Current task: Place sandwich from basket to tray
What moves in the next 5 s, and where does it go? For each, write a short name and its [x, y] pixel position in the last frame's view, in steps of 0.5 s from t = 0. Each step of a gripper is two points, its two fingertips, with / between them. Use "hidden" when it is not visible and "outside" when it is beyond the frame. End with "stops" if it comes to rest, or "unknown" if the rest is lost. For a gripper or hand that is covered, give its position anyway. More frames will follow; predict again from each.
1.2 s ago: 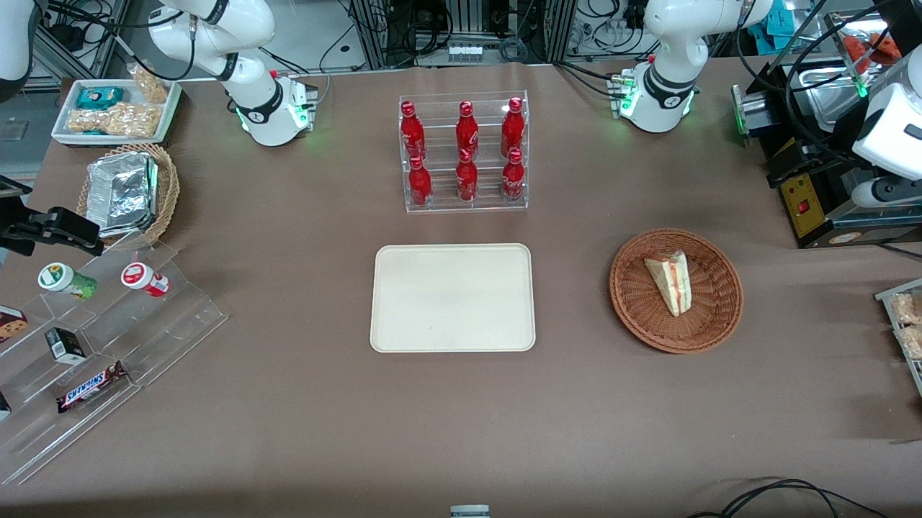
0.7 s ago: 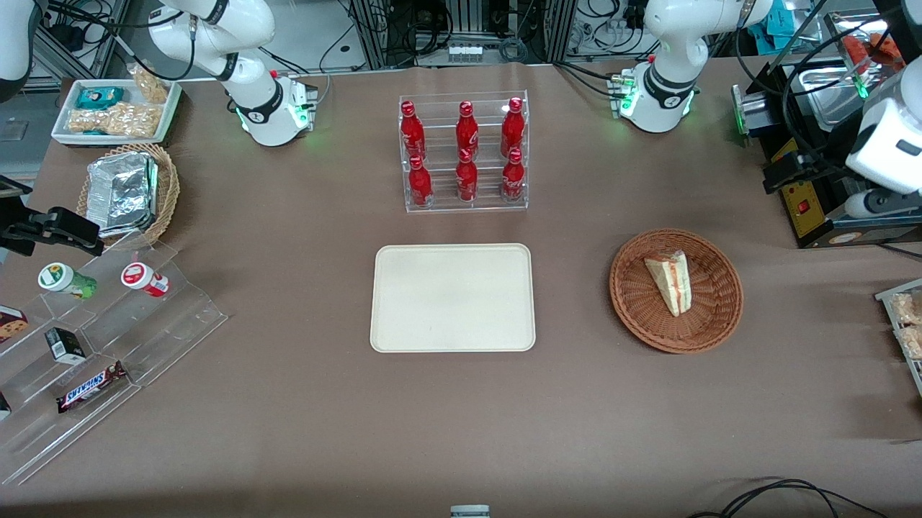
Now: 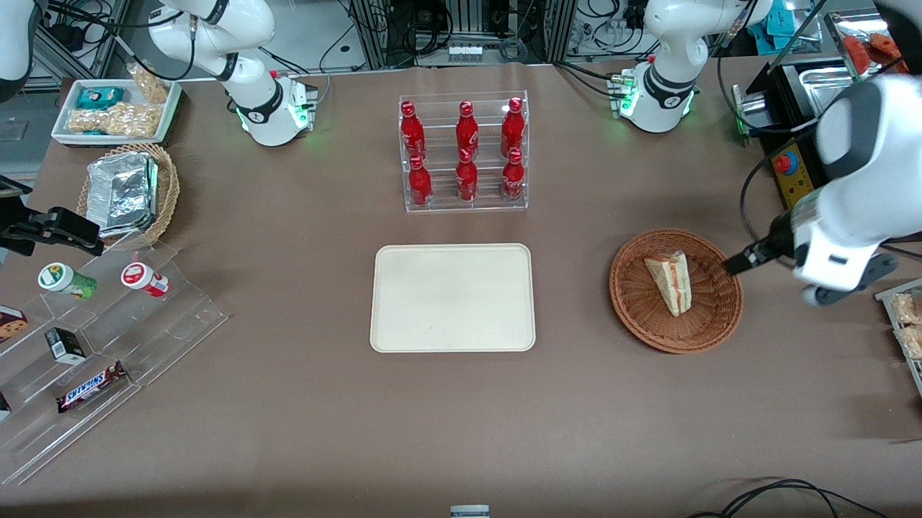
wrapped triangular sandwich: [670, 282] [670, 282] [670, 282] [669, 282] [664, 282] [652, 280] [571, 276] [482, 279] [453, 281] [456, 288] [462, 291]
gripper: [729, 264]/[772, 241] [688, 301]/[721, 279] [669, 297]/[699, 277] [658, 293]/[688, 274] [651, 283]/[666, 273] [652, 277]/[659, 273] [568, 258]/[574, 257] [468, 264]/[474, 264] [442, 267]/[448, 267] [458, 280]/[464, 280] [455, 280]/[467, 280]

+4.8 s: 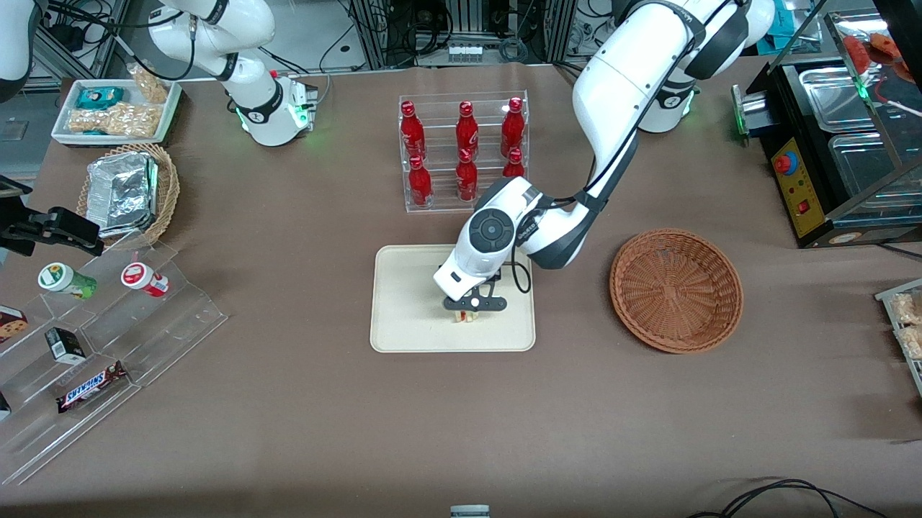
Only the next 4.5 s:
gripper: [461, 283]/[468, 283] [449, 282]/[465, 282] [441, 284]/[474, 282] [491, 267]/[534, 258] [607, 222]/[658, 211] [731, 166]/[789, 152] [762, 170]/[822, 161] [768, 181]/[829, 173] stops

